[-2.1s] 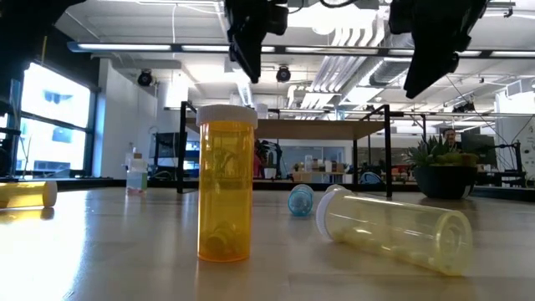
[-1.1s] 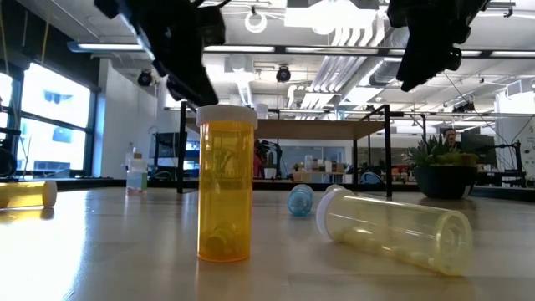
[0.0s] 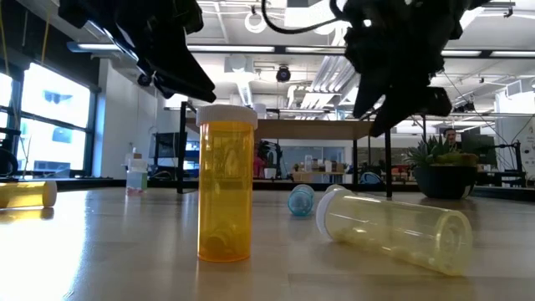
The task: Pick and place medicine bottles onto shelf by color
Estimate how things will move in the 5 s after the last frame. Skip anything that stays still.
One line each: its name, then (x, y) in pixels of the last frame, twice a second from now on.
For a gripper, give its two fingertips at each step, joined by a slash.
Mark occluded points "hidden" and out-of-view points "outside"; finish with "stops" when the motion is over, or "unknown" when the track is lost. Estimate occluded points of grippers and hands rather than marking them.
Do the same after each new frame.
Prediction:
pale yellow pill bottle: (355, 203) (355, 203) (355, 203) (356, 203) (359, 203) (360, 203) (365, 201) (332, 119) (308, 79) (287, 57) (278, 33)
robot's left gripper: (214, 99)/(212, 91) (212, 100)/(211, 92) (211, 102)/(209, 94) (209, 104)/(207, 97) (209, 104)/(207, 97) (206, 108)/(203, 101) (203, 110)/(201, 103) (204, 109)/(202, 101) (226, 82)/(224, 75) (229, 84)/(227, 77) (205, 60)/(207, 54)
robot's right gripper: (357, 117)/(371, 135) (333, 139)/(351, 160) (326, 163)/(345, 178) (332, 196)/(353, 207) (333, 201)/(354, 212) (341, 205)/(359, 214) (343, 198)/(354, 204) (311, 113)/(319, 121) (296, 74)/(303, 80) (277, 49)/(282, 54) (270, 20)/(272, 26)

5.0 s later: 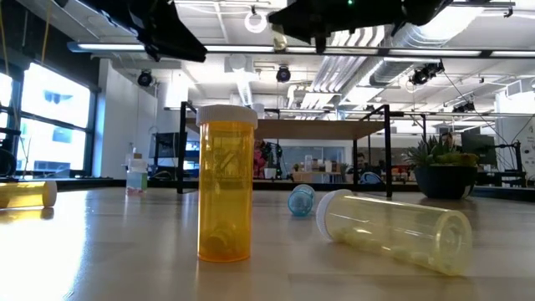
pale yellow pill bottle: (278, 33) (253, 25) (239, 31) (233, 24) (233, 22) (233, 20) (233, 25) (234, 27) (235, 19) (236, 13) (236, 13)
robot's left gripper: (205, 60)/(207, 54) (207, 61)/(207, 55) (217, 65)/(216, 56) (232, 39)/(231, 28) (235, 31)/(234, 23) (236, 27)/(235, 20) (236, 27)/(236, 22) (235, 30)/(235, 25) (237, 23)/(237, 18) (238, 17)/(239, 11) (238, 18)/(238, 13)
robot's right gripper: (270, 20)/(272, 26) (249, 12)/(250, 19) (232, 17)/(232, 25) (229, 6)/(230, 14) (230, 4)/(231, 13) (230, 5)/(231, 14) (229, 8)/(230, 17) (234, 21)/(235, 36) (237, 22)/(238, 35) (236, 13)/(237, 26) (224, 20)/(227, 33)

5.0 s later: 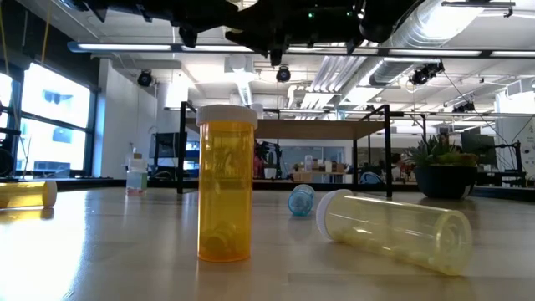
pale yellow pill bottle: (236, 13) (235, 18) (233, 26) (237, 45) (238, 61) (234, 75) (234, 78) (233, 73) stops
robot's left gripper: (238, 18)/(238, 13) (237, 26)/(237, 21) (236, 31)/(236, 26) (230, 46)/(231, 36) (217, 50)/(217, 40) (222, 70)/(220, 58) (226, 71)/(223, 57) (231, 66)/(229, 52) (233, 68)/(231, 59) stops
robot's right gripper: (224, 20)/(227, 33) (225, 24)/(227, 33) (226, 32)/(227, 39) (228, 52)/(231, 58) (235, 75)/(238, 81) (226, 87)/(228, 93) (228, 89)/(230, 95) (225, 82)/(227, 88) stops

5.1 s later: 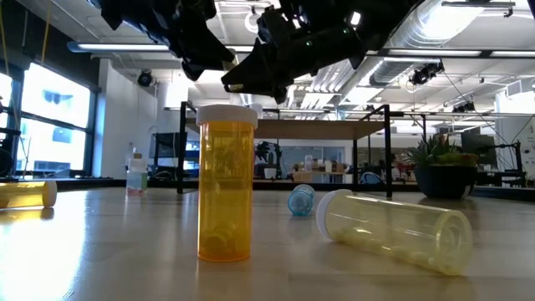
pale yellow pill bottle: (232, 70) (230, 74) (229, 77) (223, 83) (211, 86) (214, 109) (216, 112) stops
robot's left gripper: (234, 67)/(233, 60) (234, 67)/(233, 60) (232, 75)/(231, 69) (225, 81)/(226, 77) (210, 87)/(213, 86) (213, 106)/(217, 105) (214, 107)/(218, 106) (214, 107)/(219, 105) (214, 94)/(219, 92) (212, 73)/(216, 69) (222, 75)/(223, 69)
robot's right gripper: (225, 83)/(227, 89) (224, 80)/(226, 85) (230, 79)/(236, 89) (250, 60)/(255, 71) (262, 52)/(268, 62) (264, 57)/(269, 66) (264, 57)/(270, 67) (264, 58)/(270, 67) (266, 61)/(271, 70) (283, 78)/(287, 89) (318, 95)/(320, 107)

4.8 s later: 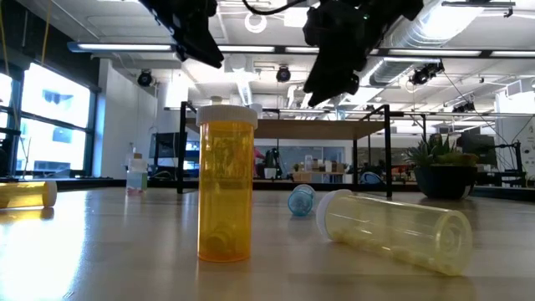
orange pill bottle: hidden hidden hidden hidden hidden hidden hidden hidden hidden (443, 163) (346, 106)
robot's left gripper: (221, 67)/(223, 61) (229, 77)/(227, 68) (240, 69)/(238, 59) (243, 65)/(243, 54) (243, 68)/(244, 57) (246, 63)/(247, 53) (246, 63)/(247, 53) (246, 63)/(247, 53) (246, 63)/(247, 50) (233, 32)/(231, 15) (228, 30)/(225, 16)
robot's right gripper: (305, 92)/(309, 104) (360, 109)/(361, 121) (461, 114)/(447, 128) outside outside outside outside outside outside (431, 166)/(428, 169) (311, 89)/(319, 93)

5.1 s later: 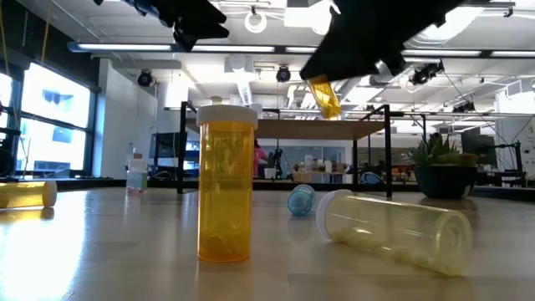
orange pill bottle: (322, 92) (301, 59) (281, 27) (275, 22) (274, 20) (274, 22) (274, 26) (271, 36) (267, 49) (268, 49) (270, 42)
robot's left gripper: (228, 34)/(226, 22) (228, 45)/(228, 34) (240, 51)/(240, 36) (266, 47)/(268, 34) (276, 39)/(280, 25) (278, 35)/(280, 28) (277, 37)/(279, 32) (271, 50)/(274, 47) (268, 63)/(270, 61) (269, 61)/(271, 59) (272, 53)/(274, 50)
robot's right gripper: (303, 76)/(311, 81) (284, 37)/(291, 40) (270, 4)/(275, 9) (266, 5)/(271, 10) (266, 0)/(271, 5) (267, 1)/(271, 6) (268, 12)/(274, 17) outside/(289, 3) outside/(285, 7) (267, 23)/(273, 33) (265, 27)/(270, 36)

